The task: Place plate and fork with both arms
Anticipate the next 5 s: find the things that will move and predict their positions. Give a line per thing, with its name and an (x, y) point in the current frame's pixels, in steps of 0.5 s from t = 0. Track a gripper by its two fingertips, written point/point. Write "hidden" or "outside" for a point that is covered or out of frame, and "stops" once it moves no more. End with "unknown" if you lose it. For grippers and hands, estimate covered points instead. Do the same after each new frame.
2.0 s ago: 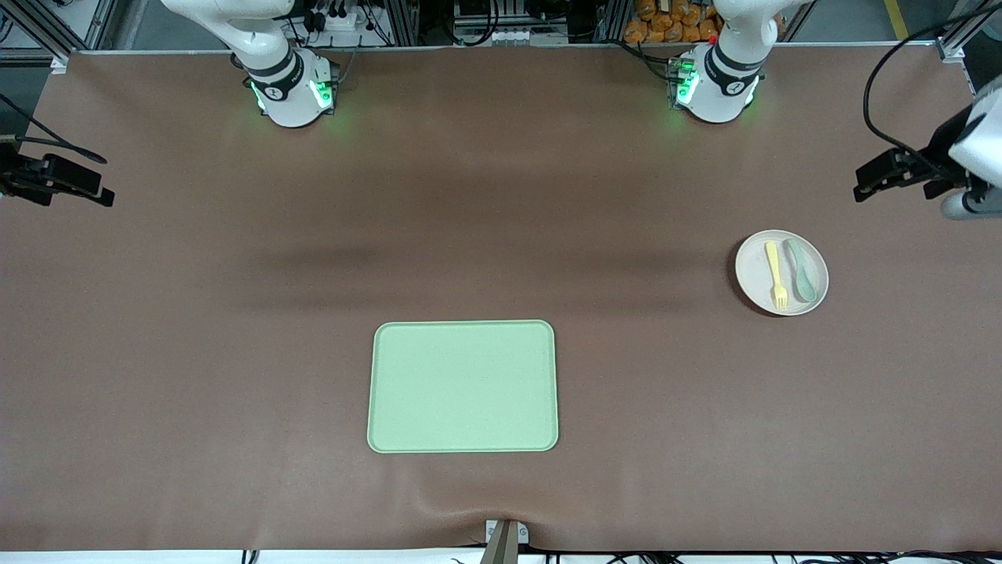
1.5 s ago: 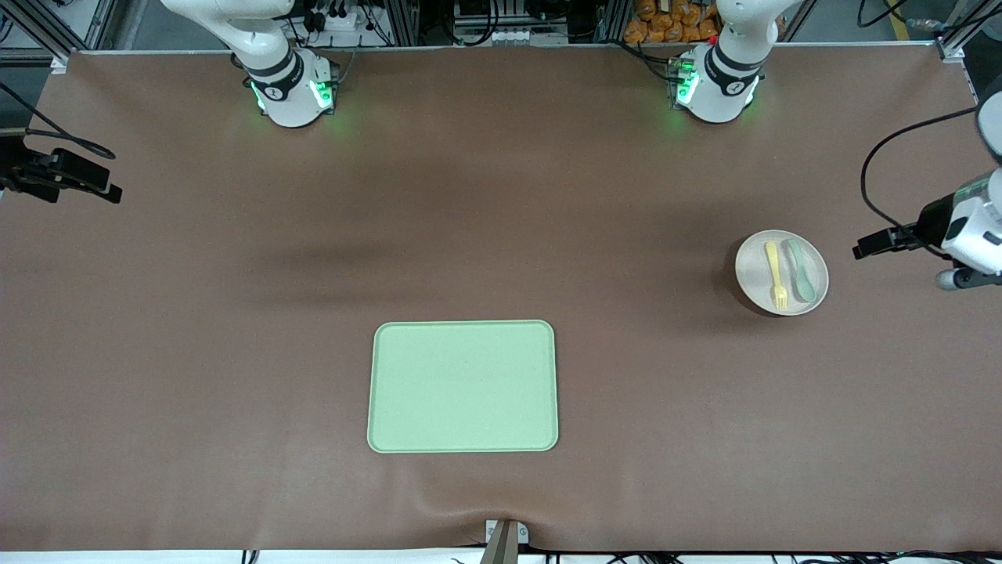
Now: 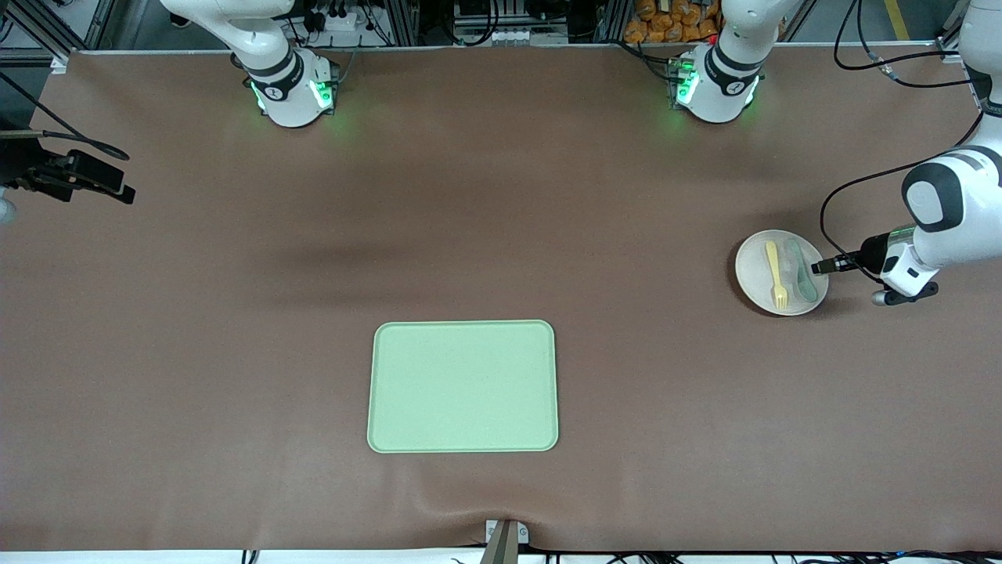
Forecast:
round beige plate: (781, 273) (782, 276) (783, 279) (780, 285) (777, 291) (715, 306) (634, 323) (575, 347) (531, 364) (509, 370) (500, 372)
yellow fork: (777, 274) (777, 278) (778, 282) (775, 288) (771, 295) (710, 309) (632, 325) (575, 347) (532, 366) (511, 371) (502, 374)
pale green spoon: (802, 271) (802, 273) (802, 276) (799, 280) (796, 285) (736, 301) (658, 321) (600, 346) (555, 362) (534, 367) (524, 369)
robot's left gripper: (815, 270)/(833, 266) (811, 271)/(824, 268) (819, 270)/(821, 270) (814, 271)/(815, 271) (814, 276)/(815, 275) (782, 304)/(783, 303) (683, 316)/(685, 316) (620, 346)/(622, 346) (575, 361)/(577, 361) (551, 361)/(553, 361) (540, 363)/(542, 363)

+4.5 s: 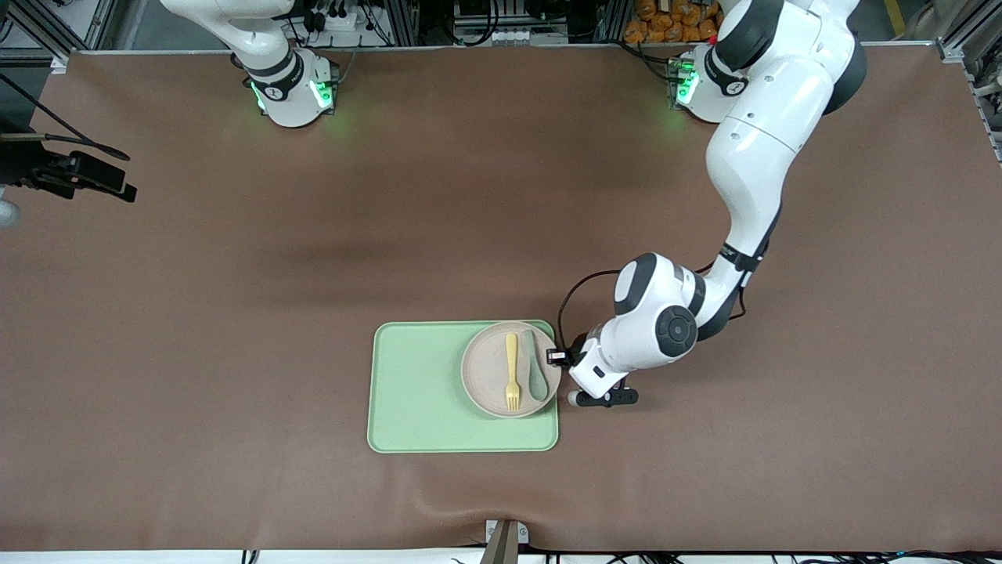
robot's left gripper: (553, 362)/(555, 362) (542, 363)/(543, 363) (539, 366)/(541, 366) (538, 366)/(540, 365) (521, 360)/(551, 359) (584, 318)/(633, 319) (750, 282)/(805, 269) (877, 224)/(937, 209) (889, 202)/(951, 189) (870, 196)/(927, 180) (864, 186)/(916, 168)
robot's right gripper: (75, 193)/(132, 195) (76, 193)/(133, 196) (78, 194)/(135, 197) (78, 194)/(135, 197) (79, 194)/(135, 197) (111, 200)/(168, 199) (222, 241)/(274, 235) (339, 295)/(390, 290) (425, 347)/(472, 340) (456, 357)/(496, 347) (467, 370)/(499, 361)

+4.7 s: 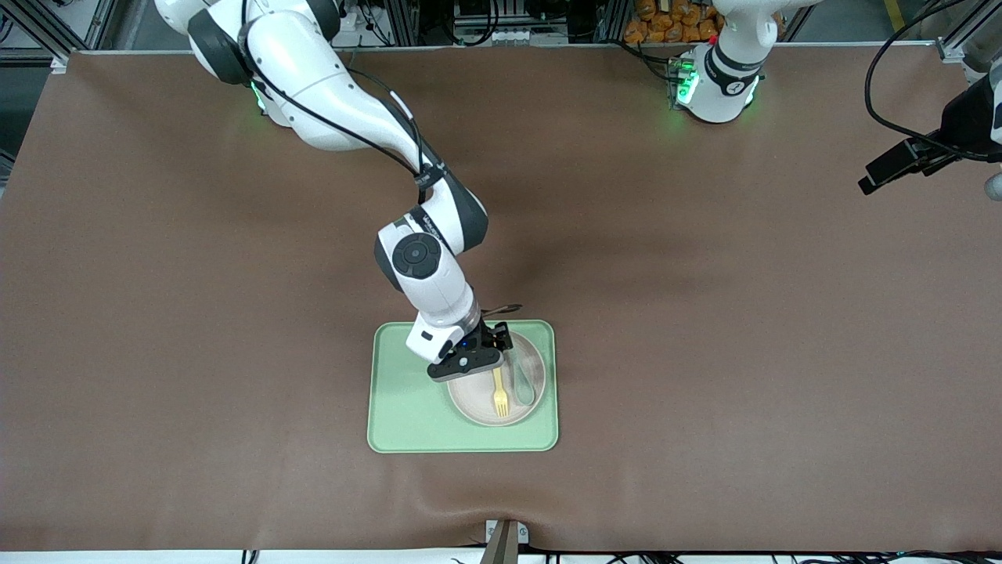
yellow fork: (498, 379) (498, 379) (498, 379) (498, 379) (498, 380) (483, 386) (460, 394) (432, 393) (410, 385) stops
robot's left gripper: (864, 190)/(919, 172) (853, 184)/(908, 166) (848, 185)/(906, 166) (837, 195)/(894, 177) (830, 197)/(887, 179) (827, 197)/(884, 180) (818, 196)/(876, 179) (809, 195)/(867, 179) (809, 197)/(867, 181) (812, 200)/(870, 184) (818, 200)/(875, 184)
robot's right gripper: (465, 366)/(501, 357) (471, 370)/(497, 363) (473, 368)/(499, 361) (478, 365)/(502, 357) (485, 365)/(497, 362) (488, 366)/(498, 363) (468, 369)/(478, 367) (404, 376)/(414, 375) (402, 366)/(412, 366) (408, 365)/(420, 365) (387, 363)/(429, 365)

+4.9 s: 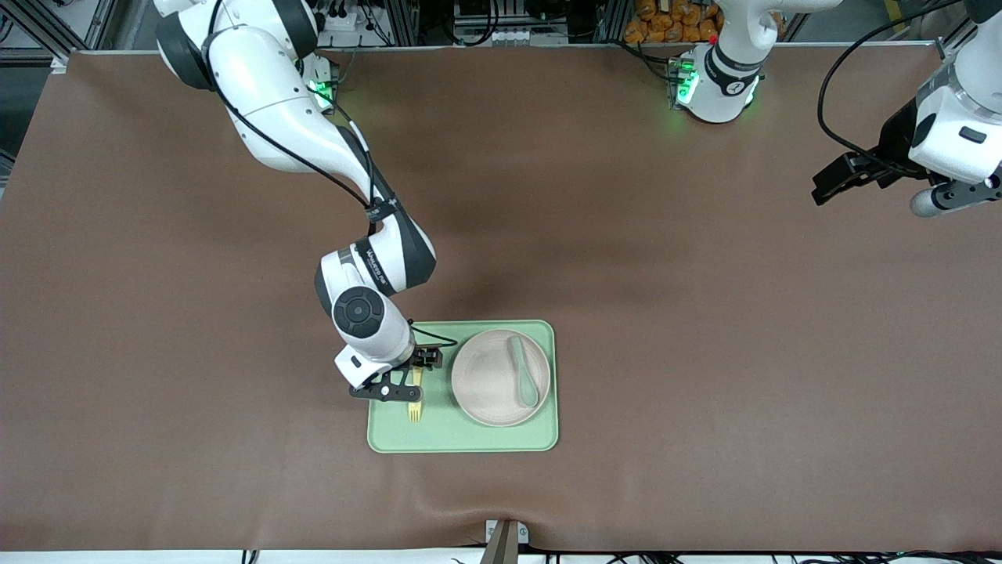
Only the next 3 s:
robot's left gripper: (817, 200)/(875, 184) (827, 199)/(887, 187) (832, 199)/(893, 190) (831, 198)/(893, 190) (836, 186)/(899, 182) (845, 182)/(911, 177) (850, 180)/(918, 175)
robot's right gripper: (392, 364)/(428, 366) (351, 363)/(398, 367) (223, 350)/(279, 348) (150, 305)/(211, 302) (64, 238)/(129, 234) (80, 200)/(141, 196) (82, 198)/(144, 192)

